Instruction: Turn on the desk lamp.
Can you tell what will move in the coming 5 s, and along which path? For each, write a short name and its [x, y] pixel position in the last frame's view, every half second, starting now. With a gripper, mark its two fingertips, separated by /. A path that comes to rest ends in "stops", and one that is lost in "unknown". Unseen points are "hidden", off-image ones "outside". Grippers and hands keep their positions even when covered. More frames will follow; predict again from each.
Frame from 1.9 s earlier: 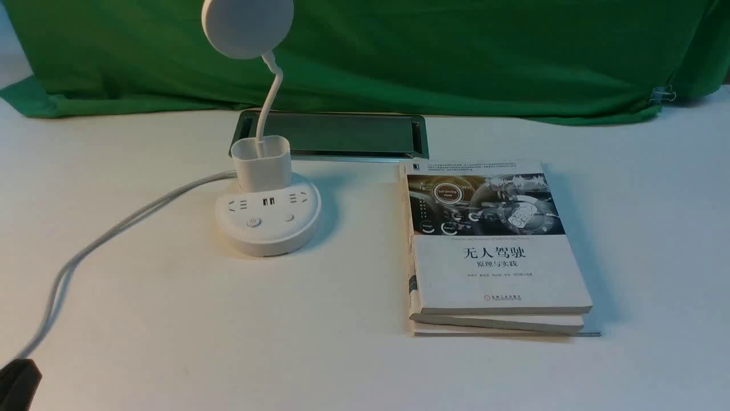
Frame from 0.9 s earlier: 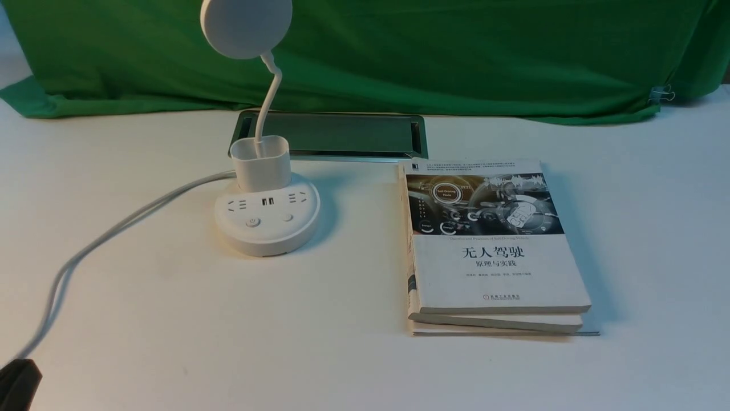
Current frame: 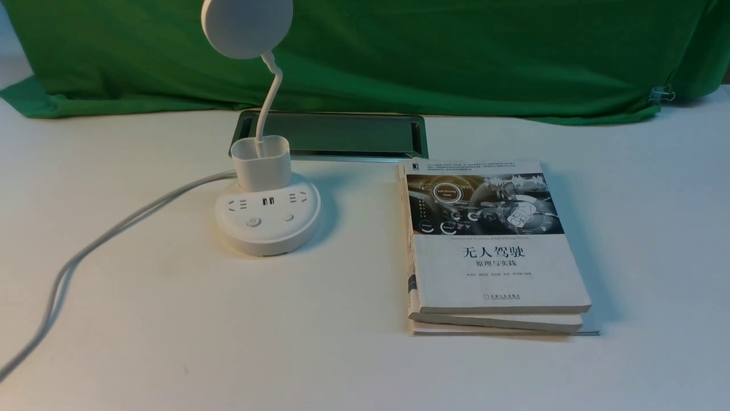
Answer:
robot's left gripper: outside outside outside outside [171, 262]/[173, 261] [277, 234]/[279, 234] [289, 202]/[291, 202] [292, 207]/[293, 207] [298, 208]/[299, 209] [296, 199]/[298, 199] [288, 203]/[290, 203]

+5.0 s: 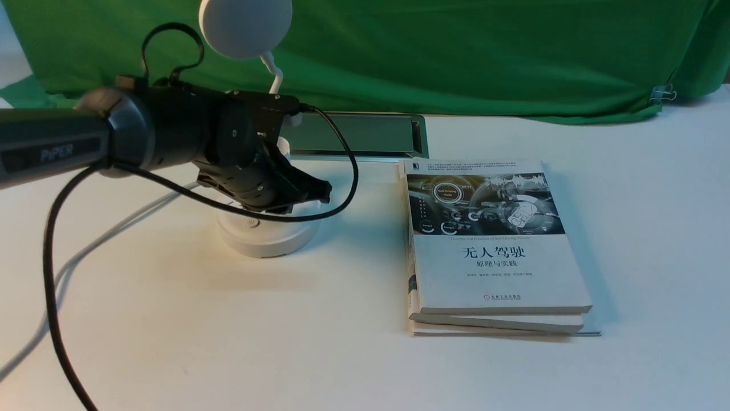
robot's left gripper: [288, 203]/[290, 203] [287, 214]/[289, 215] [291, 220]/[293, 220] [292, 224]/[294, 224] [294, 212]/[296, 213] [297, 200]/[299, 201] [298, 204]/[299, 204] [295, 201]/[296, 201] [293, 206]/[294, 207] [293, 218]/[295, 218] [294, 210]/[296, 210]

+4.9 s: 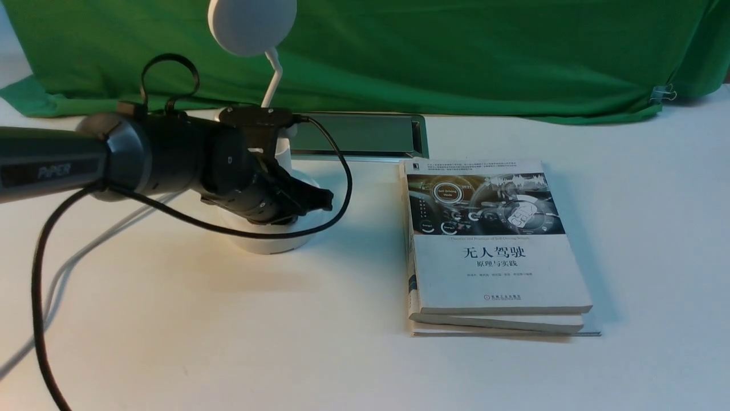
robot's left gripper: [294, 212]/[296, 212] [297, 205]/[299, 206] [300, 205]/[302, 206] [294, 199]/[295, 199] [294, 207]/[296, 207] [298, 205]/[300, 205] [309, 213]/[310, 213] [308, 240]/[310, 242] [259, 218]/[261, 220] [49, 198]/[52, 201] outside

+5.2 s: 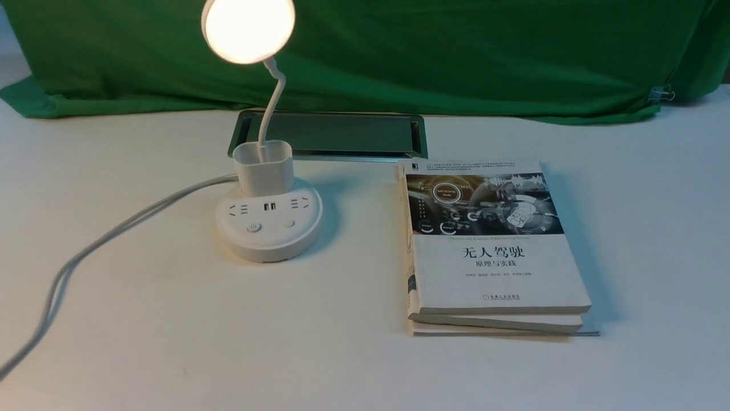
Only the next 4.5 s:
robot's left gripper: outside [22, 368]/[25, 369] stops

